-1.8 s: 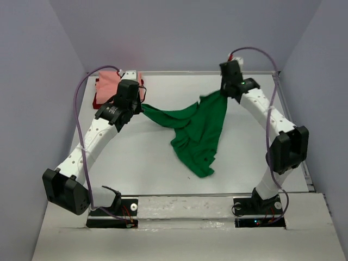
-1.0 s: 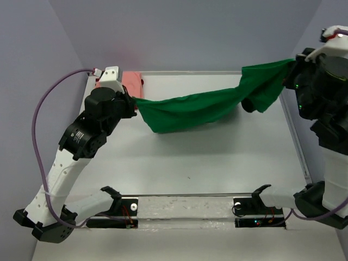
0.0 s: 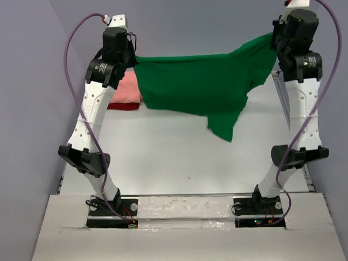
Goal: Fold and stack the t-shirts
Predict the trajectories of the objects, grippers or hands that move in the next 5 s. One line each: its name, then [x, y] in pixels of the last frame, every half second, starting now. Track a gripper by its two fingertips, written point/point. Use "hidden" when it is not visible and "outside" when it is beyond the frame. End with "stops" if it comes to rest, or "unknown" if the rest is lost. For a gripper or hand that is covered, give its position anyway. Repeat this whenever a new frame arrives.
green t-shirt: [207, 84] [226, 78] [215, 119] [201, 140] [212, 127] [212, 129] [212, 130] [211, 131] [211, 133] [211, 134] [210, 136]
robot's left gripper: [131, 56]/[131, 56] [112, 75]/[112, 75] [109, 76]/[109, 76] [146, 84]/[146, 84] [154, 94]/[154, 94] [157, 92]/[157, 92] [157, 94]/[157, 94] [156, 103]/[156, 103] [157, 107]/[157, 107] [155, 110]/[155, 110] [152, 111]/[152, 111]
robot's right gripper: [282, 33]/[282, 33] [318, 48]/[318, 48] [340, 47]/[340, 47] [262, 63]/[262, 63] [266, 77]/[266, 77] [259, 84]/[259, 84] [260, 90]/[260, 90] [259, 95]/[259, 95] [255, 111]/[255, 111] [260, 119]/[260, 119] [257, 122]/[261, 124]

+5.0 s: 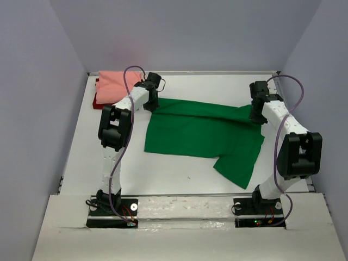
robot's left gripper: [152, 111]/[152, 111] [143, 111]/[156, 110] [166, 84]/[166, 84] [167, 102]/[167, 102] [169, 102]/[169, 102] [165, 108]/[165, 108] [161, 110]/[161, 110] [160, 108]/[160, 108] [167, 105]/[167, 105] [167, 106]/[167, 106] [169, 107]/[169, 107]
robot's right gripper: [258, 123]/[260, 123] [253, 123]/[265, 126] [248, 102]/[248, 102] [249, 105]/[249, 105] [252, 118]/[252, 118] [248, 114]/[248, 114] [244, 108]/[244, 108] [234, 103]/[237, 103] [227, 107]/[232, 106] [226, 111]/[228, 110] [229, 116]/[229, 116]

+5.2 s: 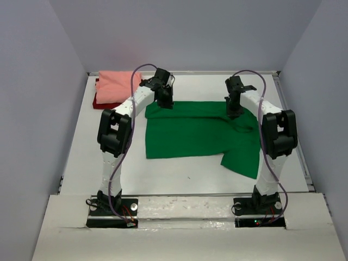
robot's left gripper: [172, 108]/[172, 108] [171, 111]/[171, 111] [171, 107]/[171, 107] [166, 109]/[166, 109] [166, 111]/[166, 111] [162, 110]/[162, 110] [154, 107]/[154, 107] [156, 102]/[156, 102] [147, 123]/[148, 123] [153, 142]/[154, 142] [153, 134]/[154, 133]
robot's right gripper: [233, 118]/[233, 118] [225, 129]/[236, 129] [241, 108]/[241, 108] [249, 103]/[249, 103] [245, 114]/[245, 114] [240, 109]/[240, 109] [238, 108]/[238, 108] [233, 101]/[240, 100] [238, 125]/[247, 127] [244, 149]/[253, 153] [244, 161]/[254, 165]

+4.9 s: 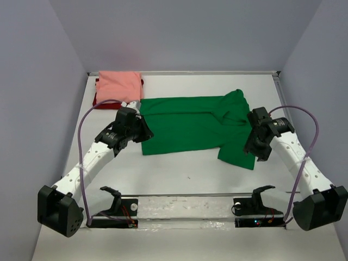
robot's left gripper: [152, 135]/[153, 134] [155, 135]/[156, 135] [157, 134]/[157, 134] [157, 134]/[158, 134] [158, 135]/[159, 135] [159, 136]/[159, 136] [158, 136]/[159, 136] [159, 136]/[159, 136] [159, 136]/[159, 136] [157, 140]/[158, 139] [153, 150]/[155, 150]
robot's right gripper: [248, 155]/[257, 159] [243, 162]/[252, 167] [250, 159]/[256, 165] [247, 164]/[251, 170] [252, 161]/[257, 166] [252, 165]/[256, 170] [253, 165]/[256, 169] [252, 166]/[255, 169] [253, 167]/[253, 167] [252, 157]/[252, 157] [242, 145]/[242, 145]

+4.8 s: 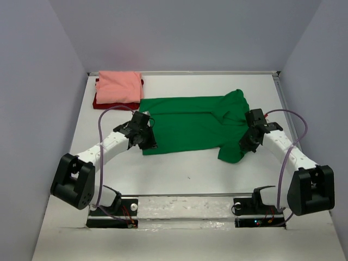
green t-shirt: [202, 126] [201, 126] [201, 126] [201, 126] [201, 126] [201, 126] [201, 126] [199, 125] [199, 126] [198, 124] [198, 120]
robot's left gripper: [156, 147]/[157, 147] [145, 152]/[148, 151] [139, 157]/[141, 156] [140, 151]/[148, 149] [143, 152]/[150, 151] [144, 154]/[149, 153] [146, 153]/[146, 153] [144, 150]/[144, 150] [144, 154]/[144, 154] [147, 139]/[147, 139] [145, 129]/[145, 129]
robot's right gripper: [243, 148]/[243, 148] [241, 142]/[241, 142] [239, 142]/[239, 142] [238, 144]/[238, 144] [238, 144]/[238, 144] [238, 144]/[238, 144] [239, 144]/[239, 144] [249, 137]/[249, 137] [258, 140]/[258, 140] [253, 121]/[253, 121] [255, 107]/[255, 107]

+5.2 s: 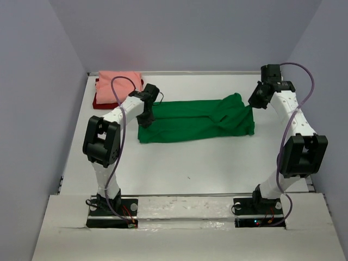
robot's left gripper: [145, 127]/[145, 127] [141, 119]/[141, 119] [140, 119]/[140, 119] [142, 112]/[142, 112] [137, 119]/[143, 118] [129, 108]/[143, 106] [148, 116]/[162, 116] [151, 116]/[165, 116] [157, 118]/[170, 119] stops
robot's right gripper: [252, 105]/[252, 105] [255, 102]/[255, 102] [254, 103]/[254, 103] [251, 102]/[251, 102] [251, 99]/[251, 99] [246, 101]/[246, 101] [244, 89]/[244, 89] [238, 93]/[242, 95] [227, 105]/[233, 107] [225, 112]/[230, 114] [223, 116]/[229, 118]

